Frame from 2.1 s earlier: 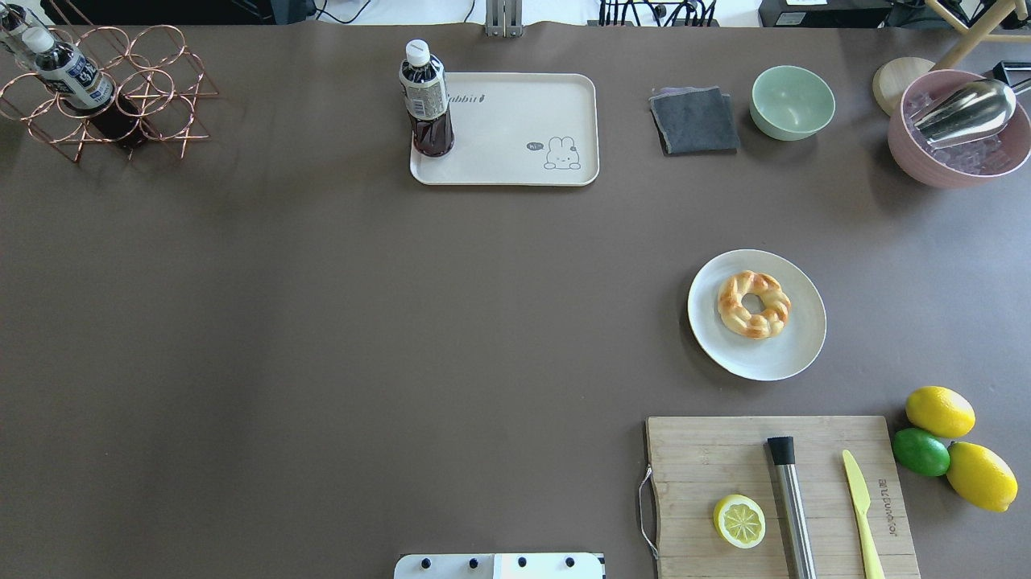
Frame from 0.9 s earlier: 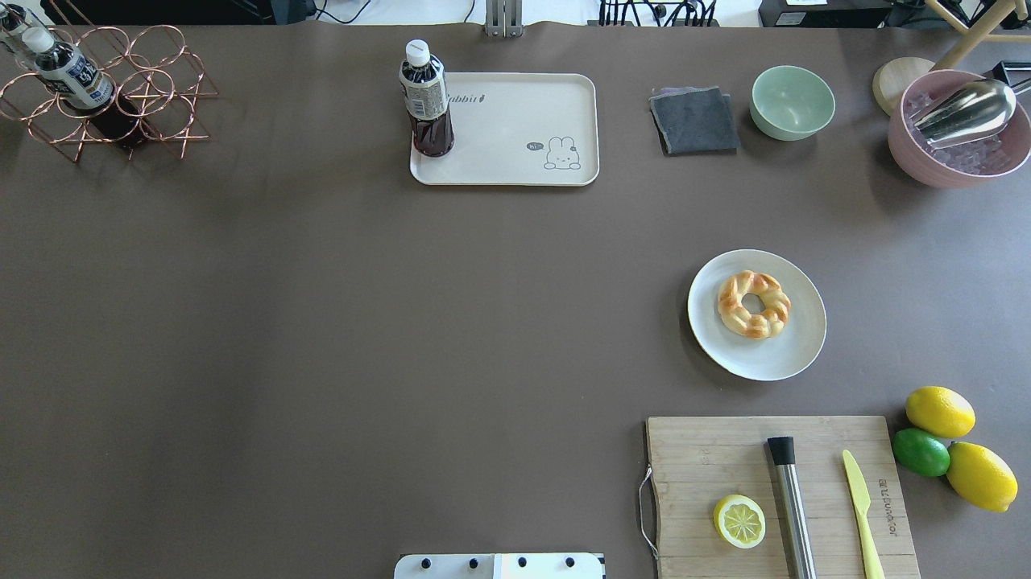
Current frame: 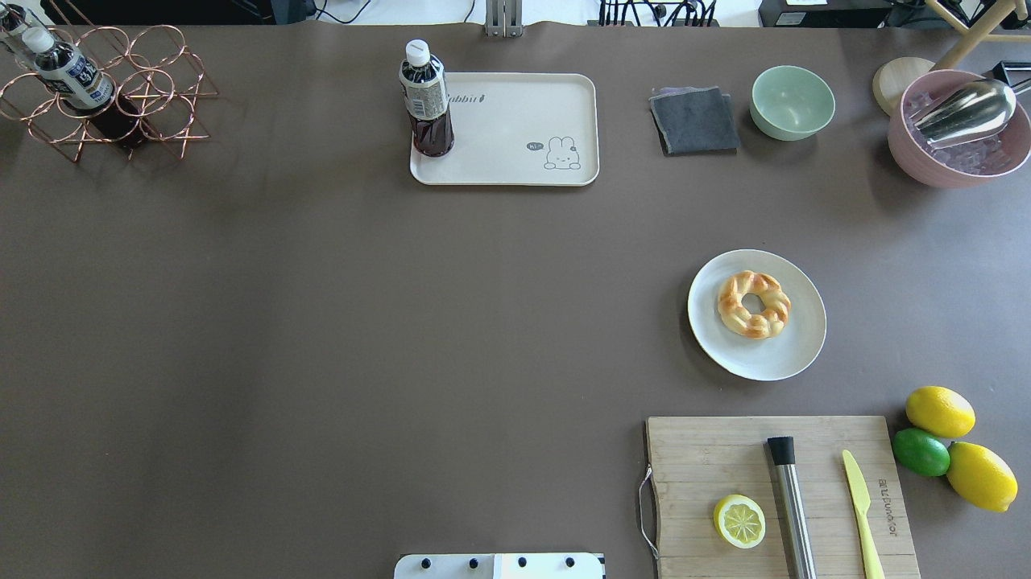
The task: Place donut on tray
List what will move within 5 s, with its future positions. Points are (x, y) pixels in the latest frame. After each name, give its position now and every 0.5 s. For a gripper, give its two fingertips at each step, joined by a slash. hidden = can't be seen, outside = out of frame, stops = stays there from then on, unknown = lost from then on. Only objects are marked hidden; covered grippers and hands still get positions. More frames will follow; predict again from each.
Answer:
black robot gripper: outside outside outside outside outside outside (905, 252)/(965, 254) (835, 287)/(893, 292) (808, 308)/(866, 312) (802, 319)/(855, 323) (803, 325)/(839, 328)

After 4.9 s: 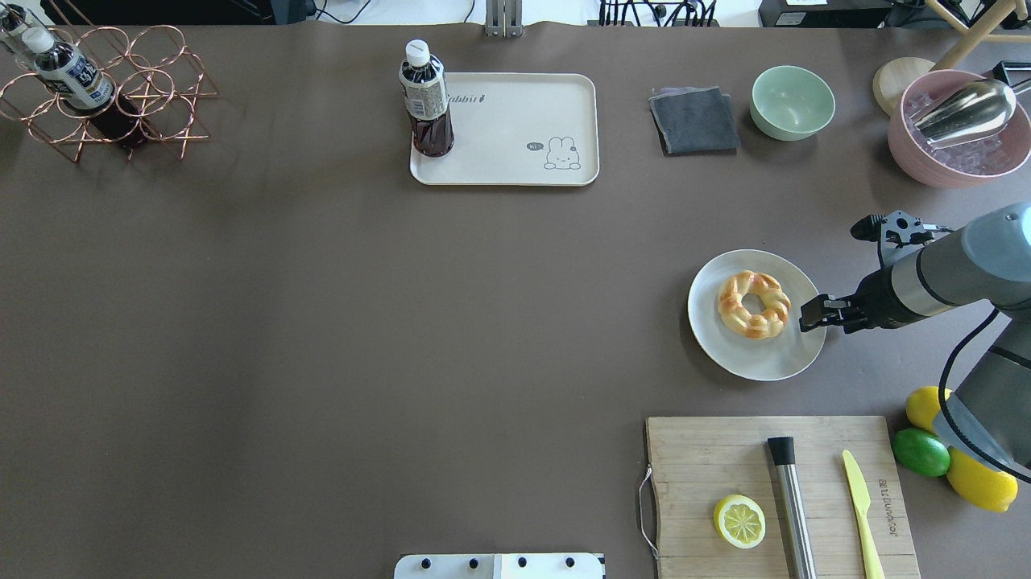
round white plate: (757, 315) (760, 323) (742, 293) (734, 243) (653, 167) (592, 137) (558, 127) (543, 123) (528, 119) stops
golden twisted donut: (754, 304) (757, 312) (738, 283) (731, 233) (651, 160) (594, 131) (562, 121) (547, 118) (533, 115) stops
black robot gripper: (801, 325)/(846, 328) (810, 326)/(821, 328) (802, 295)/(811, 296) (797, 249)/(805, 250) (712, 176)/(720, 180) (649, 148)/(657, 152) (610, 134)/(623, 144) (584, 123)/(611, 141) (558, 111)/(599, 139) (555, 107)/(603, 140) (712, 145)/(765, 174)

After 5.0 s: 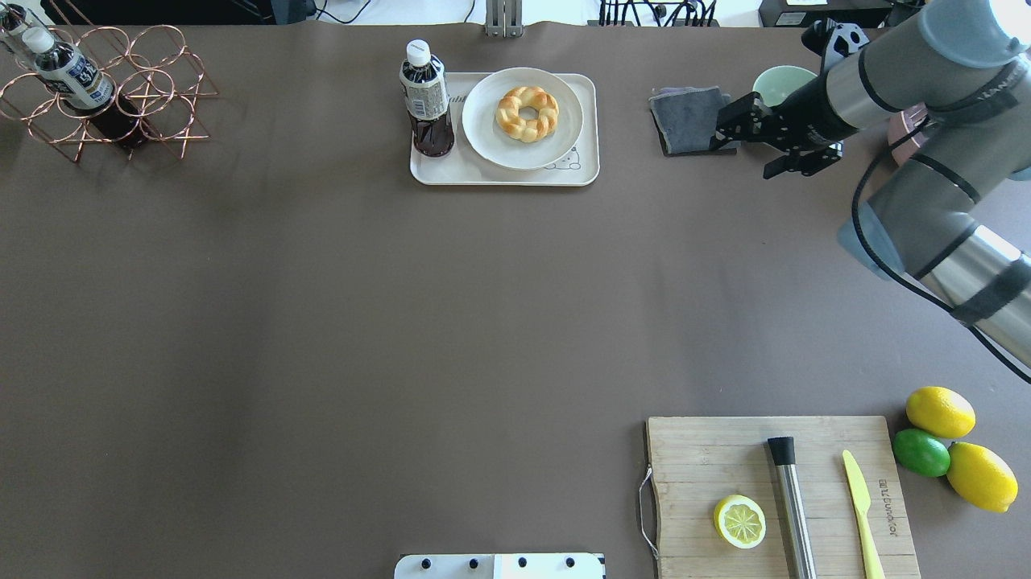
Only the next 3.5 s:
black robot gripper: (712, 145)/(765, 174) (825, 189)/(892, 197) outside outside outside outside outside outside

